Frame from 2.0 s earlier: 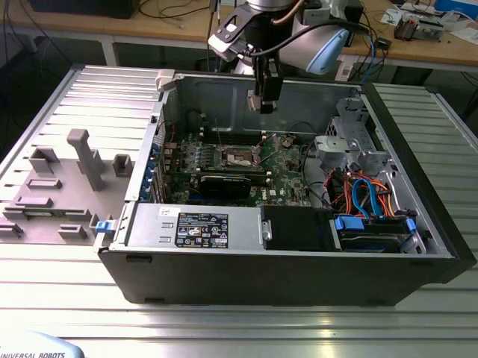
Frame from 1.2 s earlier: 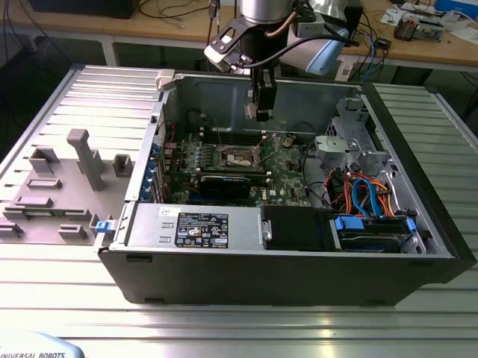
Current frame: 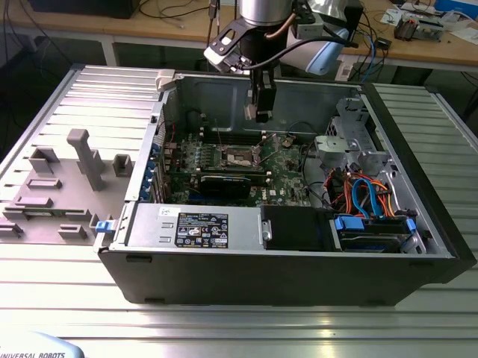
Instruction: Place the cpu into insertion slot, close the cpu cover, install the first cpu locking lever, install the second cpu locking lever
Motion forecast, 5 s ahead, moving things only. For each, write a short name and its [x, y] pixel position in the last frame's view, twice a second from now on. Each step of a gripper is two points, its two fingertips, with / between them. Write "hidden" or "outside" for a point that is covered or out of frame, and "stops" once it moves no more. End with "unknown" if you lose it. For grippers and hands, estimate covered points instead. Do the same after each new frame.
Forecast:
silver CPU chip: [258, 111] [258, 112] [258, 113] [258, 114] [257, 117] [255, 119] [253, 122] [252, 124] stops
gripper: [260, 122]/[257, 107] [260, 122]/[257, 108] [260, 123]/[257, 109] [260, 124]/[257, 109] [259, 125]/[257, 110] [258, 127]/[256, 113] [256, 131]/[253, 117] [253, 134]/[252, 120] stops

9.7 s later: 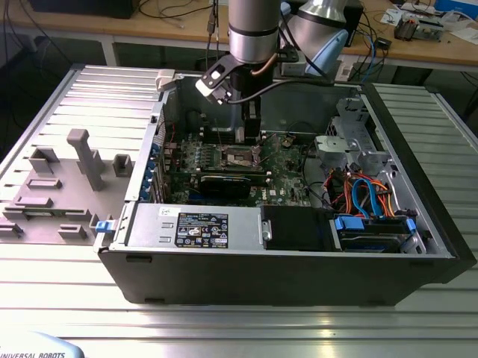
silver CPU chip: [247, 135] [247, 135] [247, 136] [246, 137] [246, 138] [246, 140] [244, 142] [243, 144] [241, 148] [240, 150] [240, 152]
gripper: [249, 144]/[248, 130] [249, 145]/[248, 130] [249, 145]/[248, 131] [249, 147]/[248, 132] [249, 148]/[247, 134] [249, 148]/[247, 134] [248, 149]/[247, 135] [245, 154]/[244, 139] [242, 158]/[242, 143] [241, 160]/[241, 146] [241, 162]/[240, 148]

